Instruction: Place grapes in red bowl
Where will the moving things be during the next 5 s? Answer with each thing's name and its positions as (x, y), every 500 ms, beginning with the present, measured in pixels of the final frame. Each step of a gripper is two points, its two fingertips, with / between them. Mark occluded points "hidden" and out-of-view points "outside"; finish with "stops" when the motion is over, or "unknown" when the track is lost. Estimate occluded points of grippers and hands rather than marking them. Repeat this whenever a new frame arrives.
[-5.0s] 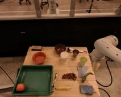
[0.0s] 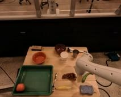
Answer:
robot's right gripper: (79, 82)/(74, 69) (77, 82)/(73, 69) (76, 82)/(72, 70) (75, 82)/(72, 69) (75, 83)/(72, 70) (74, 83)/(72, 70) (74, 82)/(72, 69) (74, 82)/(72, 69) (74, 82)/(72, 69) (73, 82)/(72, 69) (73, 80)/(72, 68)

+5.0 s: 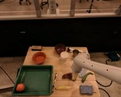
robot's right gripper: (73, 80)/(72, 68) (73, 81)/(72, 69) (73, 80)/(72, 68) (73, 80)/(72, 68) (72, 80)/(71, 68) (72, 80)/(71, 68) (72, 80)/(71, 67) (72, 80)/(71, 67) (71, 80)/(71, 68) stops

